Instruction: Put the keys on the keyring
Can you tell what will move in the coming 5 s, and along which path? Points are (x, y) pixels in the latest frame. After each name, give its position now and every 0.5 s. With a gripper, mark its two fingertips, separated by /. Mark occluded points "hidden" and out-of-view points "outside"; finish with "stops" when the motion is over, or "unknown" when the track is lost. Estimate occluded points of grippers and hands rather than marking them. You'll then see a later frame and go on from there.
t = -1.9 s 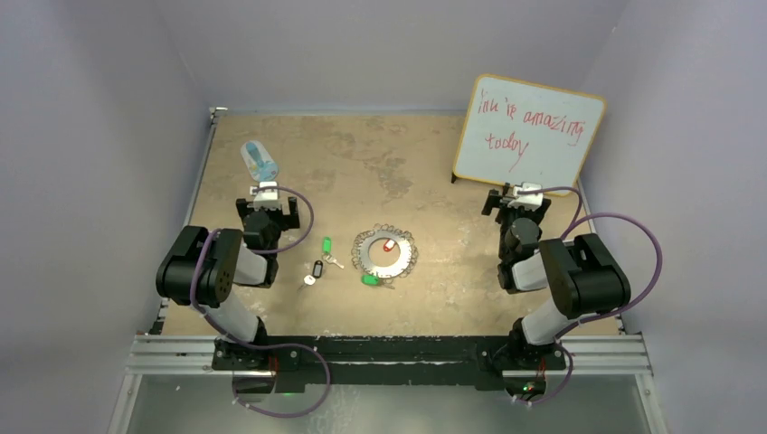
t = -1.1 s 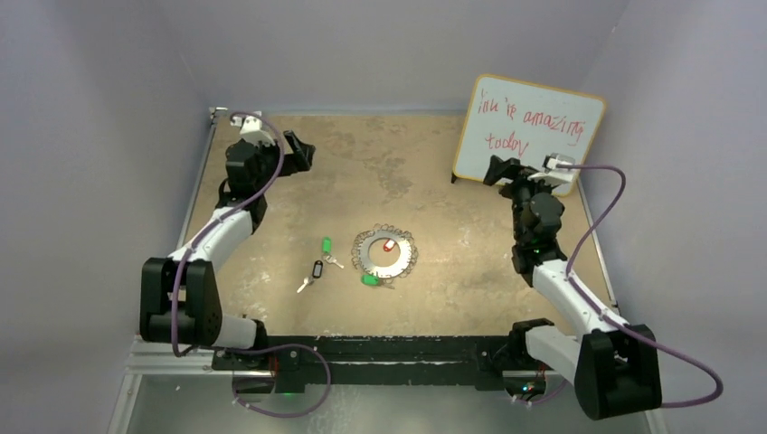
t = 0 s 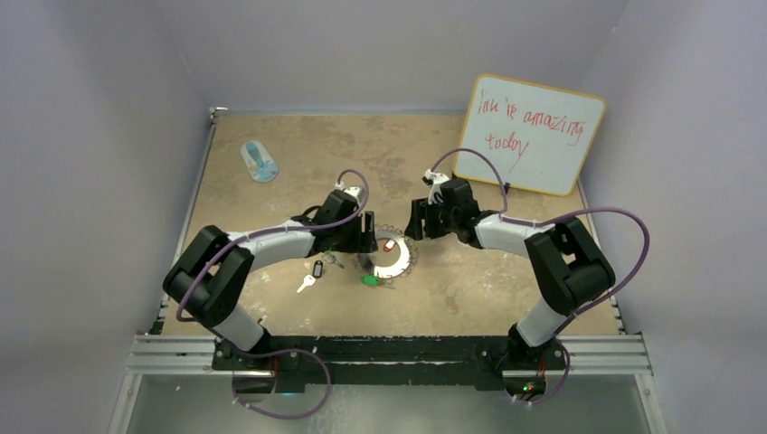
metal keyring disc with tags: (385, 253) (400, 251) (403, 250) (404, 250) (403, 250) (402, 252) (401, 253) (401, 253) (401, 253) (397, 252) (390, 254)
robot's left gripper: (355, 246)/(376, 247) (381, 233)/(391, 236) (346, 222)/(378, 228) (352, 255)/(372, 256) (376, 235)/(389, 237) (348, 227)/(380, 231) (350, 254)/(374, 257) (360, 254)/(375, 257) (367, 252)/(377, 254) (369, 252)/(375, 254) (352, 239)/(369, 241)
robot's right gripper: (406, 231)/(424, 227) (422, 253)/(426, 253) (420, 244)/(441, 242) (420, 243)/(437, 241) (424, 258)/(431, 258) (422, 242)/(439, 240) (420, 247)/(436, 246) (413, 241)/(428, 240) (424, 247)/(439, 246) (421, 256)/(424, 256) (413, 255)/(418, 255)

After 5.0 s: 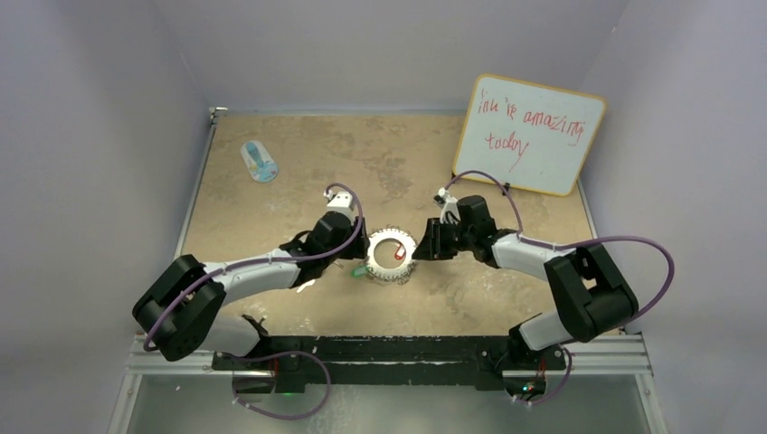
metal keyring disc with tags: (389, 254) (389, 254) (388, 259) (388, 259) (389, 260) (387, 254) (387, 254) (387, 254) (387, 254) (386, 254) (398, 235)
robot's left gripper: (351, 240)/(368, 242) (355, 248)/(363, 249) (363, 235)/(369, 236) (355, 239)/(365, 241) (365, 248)/(369, 249) (372, 225)/(376, 226) (368, 221)/(379, 224) (382, 236)/(392, 239) (383, 236)/(392, 239) (382, 237)/(391, 240) (375, 231)/(385, 235)
robot's right gripper: (412, 255)/(419, 254) (412, 247)/(421, 246) (411, 267)/(413, 266) (412, 250)/(423, 249) (414, 258)/(415, 257) (412, 273)/(419, 272) (427, 240)/(436, 238) (420, 253)/(424, 253) (416, 250)/(417, 250) (414, 249)/(415, 249) (416, 219)/(416, 219)

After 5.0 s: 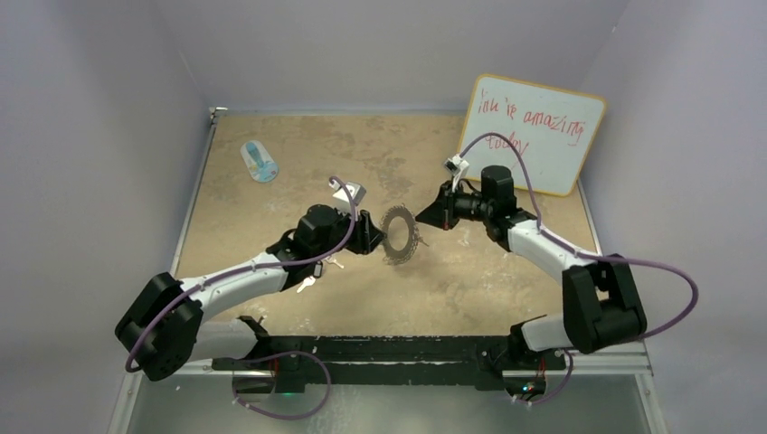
metal keyring disc with tags: (399, 234) (412, 229) (407, 239) (400, 247) (397, 249) (398, 252) (398, 253) stops
robot's left gripper: (375, 230)/(385, 234) (385, 226)/(393, 236) (382, 232)/(388, 245) (384, 236)/(386, 244) (388, 235)/(391, 243) (394, 231)/(397, 240) (399, 237)/(399, 238) (393, 231)/(396, 240) (396, 235)/(398, 242) (397, 242)/(398, 247) (399, 244)/(400, 246)
robot's right gripper: (416, 217)/(416, 217) (419, 209)/(419, 209) (411, 217)/(411, 217) (400, 231)/(400, 231) (399, 232)/(399, 232) (398, 235)/(398, 235) stops

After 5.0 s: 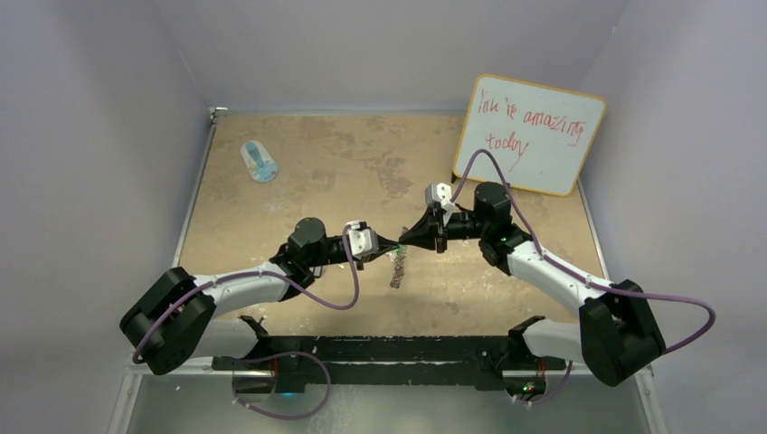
robot's left gripper: (399, 244)/(400, 246) (398, 247)/(399, 248) (398, 247)/(398, 249) (397, 247)/(398, 249) (397, 248)/(398, 249) (398, 247)/(398, 249) (398, 247)/(398, 249) (398, 247)/(398, 248) (386, 236)/(390, 247) (380, 247)/(384, 258) (388, 253)/(390, 265)
robot's right gripper: (398, 240)/(398, 240) (402, 241)/(403, 232) (404, 254)/(405, 251) (402, 251)/(403, 244) (399, 248)/(399, 243) (396, 247)/(396, 246) (397, 248)/(397, 245) (398, 248)/(398, 247) (397, 251)/(397, 250) stops

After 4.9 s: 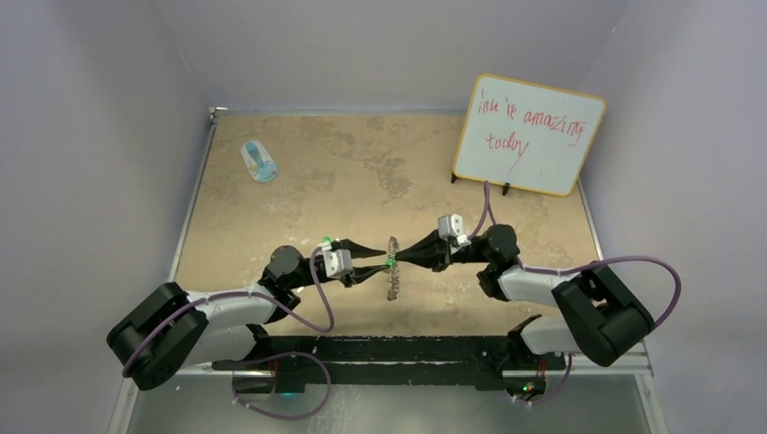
metal keyring disc with tags: (393, 269) (393, 270) (394, 270) (392, 267) (382, 257) stops
robot's left gripper: (387, 253)/(390, 264) (392, 255)/(393, 261) (393, 255)/(394, 258) (391, 252)/(391, 254) (383, 246)/(384, 248) (386, 248)/(386, 250) stops
robot's right gripper: (394, 255)/(394, 255) (394, 255)/(394, 255) (394, 256)/(394, 255) (395, 262)/(394, 248) (396, 249)/(399, 221) (391, 251)/(392, 239) (388, 253)/(388, 247) (387, 251)/(387, 251) (388, 252)/(388, 252) (387, 251)/(387, 251) (388, 253)/(390, 227)

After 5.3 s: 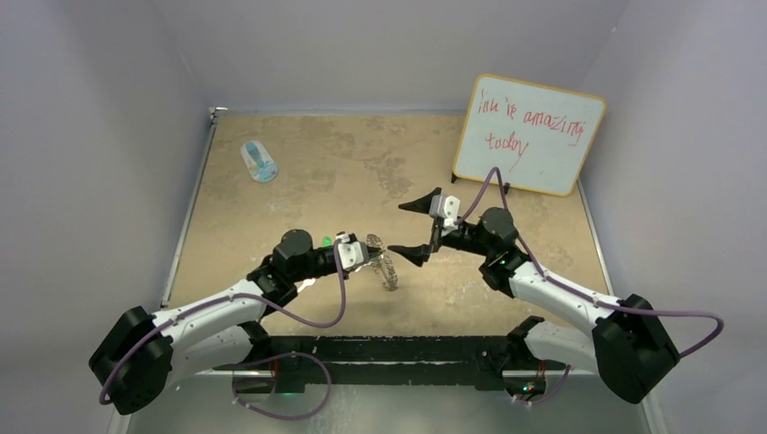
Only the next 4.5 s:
metal keyring disc with tags: (382, 263) (375, 268) (370, 262) (354, 255) (333, 259) (320, 266) (320, 267) (335, 267) (359, 265) (369, 264)
key with green tag: (331, 253) (331, 253) (331, 253) (331, 253) (331, 253) (331, 253) (330, 253) (363, 249) (396, 246) (400, 246)
robot's left gripper: (382, 250)/(382, 252) (374, 254)/(374, 256) (370, 249)/(370, 251) (353, 237)/(353, 239) (327, 243)/(328, 245) (312, 248)/(313, 250) (313, 250)/(314, 252) (332, 251)/(333, 253) (361, 248)/(362, 250) (367, 250)/(367, 252)
robot's right gripper: (388, 244)/(398, 206) (395, 216)/(418, 189) (387, 206)/(412, 189) (379, 209)/(400, 198) (346, 234)/(357, 226) (320, 255)/(331, 246) (328, 251)/(331, 248) (366, 245)/(366, 245) (407, 241)/(418, 238) (410, 248)/(418, 247)

